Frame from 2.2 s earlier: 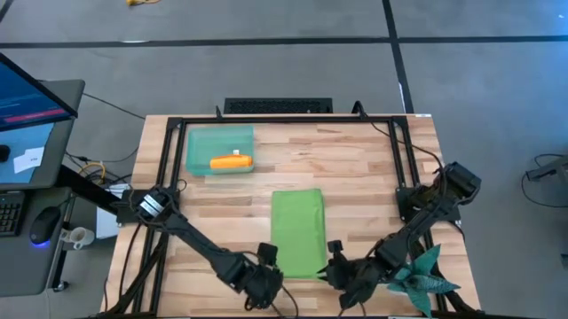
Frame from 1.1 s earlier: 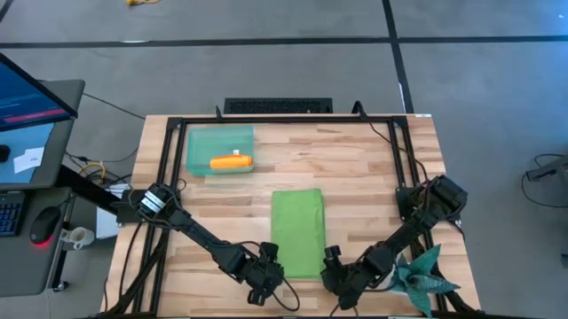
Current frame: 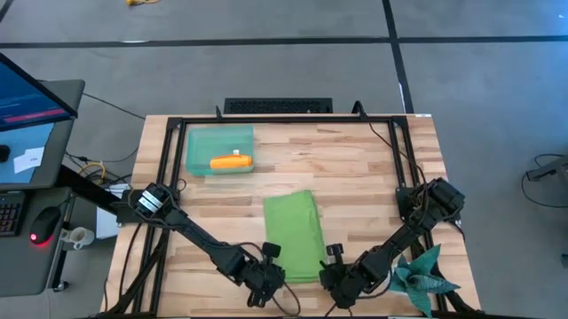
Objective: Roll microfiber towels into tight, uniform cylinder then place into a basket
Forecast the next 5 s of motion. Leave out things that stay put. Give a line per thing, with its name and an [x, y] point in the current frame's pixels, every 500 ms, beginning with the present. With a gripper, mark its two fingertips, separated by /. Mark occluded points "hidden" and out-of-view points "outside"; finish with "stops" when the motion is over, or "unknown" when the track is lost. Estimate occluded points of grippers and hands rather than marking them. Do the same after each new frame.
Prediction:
green microfiber towel: [296, 237] [297, 244] [297, 252] [301, 241] [302, 238] [303, 236] [303, 235] stops
robot's left gripper: [279, 276]/[279, 277] [275, 278]/[275, 278] [267, 270]/[267, 271] [272, 230]/[272, 230] [280, 220]/[280, 220] [278, 220]/[279, 224] [275, 226]/[276, 232] [287, 235]/[286, 242] [287, 229]/[287, 236] [279, 220]/[282, 226] [284, 219]/[286, 225]
robot's right gripper: [325, 275]/[325, 275] [327, 284]/[327, 284] [324, 293]/[324, 293] [325, 246]/[325, 246] [329, 232]/[329, 232] [328, 232]/[328, 232] [324, 224]/[324, 224] [326, 220]/[330, 211] [334, 204]/[339, 194] [331, 216]/[335, 207] [319, 225]/[321, 216]

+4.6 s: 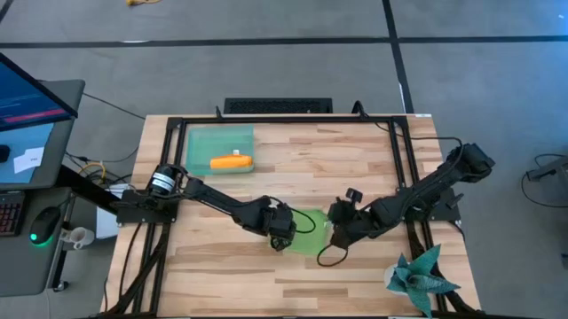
robot's left gripper: [278, 220]/[281, 226] [285, 220]/[287, 226] [284, 223]/[286, 229] [281, 223]/[282, 229] [277, 225]/[279, 231] [277, 225]/[279, 231] [277, 224]/[279, 231] [272, 224]/[274, 230] [267, 240]/[268, 247] [276, 250]/[275, 256] [280, 249]/[278, 255]
robot's right gripper: [330, 219]/[333, 210] [320, 228]/[322, 219] [317, 235]/[318, 227] [317, 241]/[318, 233] [321, 239]/[322, 232] [323, 242]/[324, 235] [326, 243]/[326, 235] [322, 245]/[322, 237] [318, 256]/[316, 247] [319, 267]/[316, 258] [323, 253]/[322, 244]

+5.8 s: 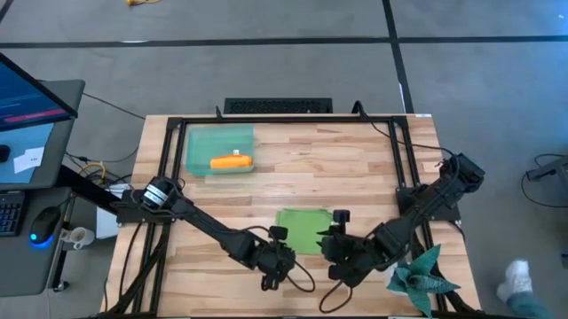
green microfiber towel: [304, 231] [304, 231] [304, 231] [304, 231] [304, 231] [304, 231] [305, 231] [305, 231] [306, 235] [307, 252] [308, 269]
robot's left gripper: [290, 255]/[288, 262] [298, 270]/[296, 278] [276, 244]/[276, 252] [279, 234]/[279, 242] [279, 241]/[278, 249] [281, 240]/[279, 254] [293, 250]/[289, 264] [289, 242]/[287, 255] [287, 241]/[285, 253] [283, 249]/[283, 253] [277, 265]/[277, 266]
robot's right gripper: [317, 242]/[318, 233] [317, 244]/[318, 234] [318, 245]/[318, 236] [320, 250]/[320, 241] [328, 254]/[328, 245] [325, 254]/[327, 244] [327, 263]/[328, 248] [323, 255]/[325, 242] [322, 254]/[324, 242] [325, 251]/[325, 250] [328, 283]/[328, 282]

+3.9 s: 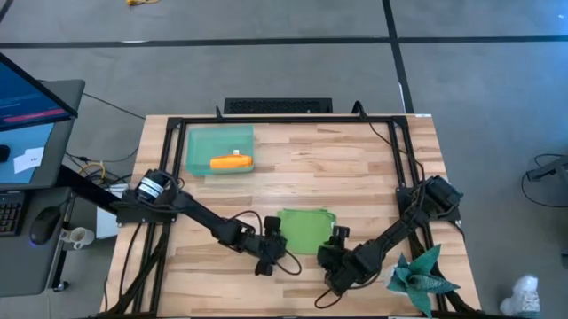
green microfiber towel: [305, 231] [307, 248] [308, 265] [303, 271] [294, 255] [286, 240] [285, 239] [285, 239] [288, 245] [291, 251] [292, 251]
robot's left gripper: [287, 241]/[285, 253] [284, 245]/[284, 252] [278, 263]/[278, 264] [267, 273]/[267, 273] [270, 276]/[270, 276] [271, 271]/[271, 272] [270, 256]/[270, 267] [265, 247]/[265, 258] [266, 258]/[266, 260] [266, 268]/[266, 268] [266, 266]/[266, 266]
robot's right gripper: [322, 254]/[324, 241] [324, 250]/[324, 248] [326, 277]/[326, 275] [329, 283]/[329, 282] [316, 270]/[316, 269] [307, 255]/[308, 254] [307, 254]/[307, 253] [307, 254]/[307, 253] [311, 261]/[311, 259] [317, 272]/[317, 271] [317, 267]/[317, 267]

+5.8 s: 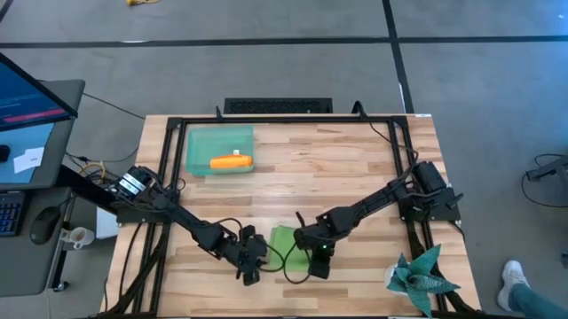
green microfiber towel: [294, 249] [294, 248] [294, 248] [294, 248] [294, 248] [294, 253] [294, 260] stops
robot's left gripper: [266, 257]/[267, 264] [268, 257]/[268, 265] [271, 261]/[271, 269] [279, 263]/[277, 271] [277, 260]/[276, 268] [277, 260]/[277, 262] [272, 277]/[272, 277] [270, 277]/[270, 278] [272, 273]/[272, 274] [272, 271]/[272, 279] [266, 263]/[267, 271]
robot's right gripper: [318, 267]/[318, 266] [316, 265]/[316, 264] [316, 265]/[316, 264] [315, 265]/[315, 264] [315, 265]/[315, 264] [320, 272]/[320, 271] [323, 278]/[323, 278] [320, 276]/[320, 275] stops

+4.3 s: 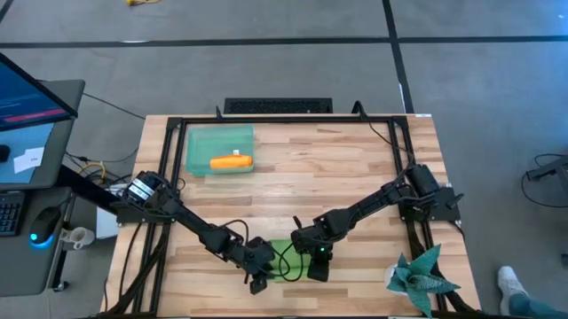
robot's left gripper: [272, 271]/[273, 277] [271, 269]/[271, 277] [265, 259]/[265, 267] [275, 279]/[274, 287] [277, 273]/[276, 281] [277, 270]/[276, 279] [280, 268]/[279, 276] [278, 265]/[278, 273] stops
robot's right gripper: [319, 274]/[319, 274] [319, 274]/[319, 273] [318, 274]/[319, 274] [318, 274]/[318, 274] [318, 274]/[318, 274] [318, 275]/[318, 274] [318, 275]/[319, 274] [318, 276]/[319, 274] [319, 280]/[321, 272] [333, 259]/[334, 250] [326, 268]/[325, 257]

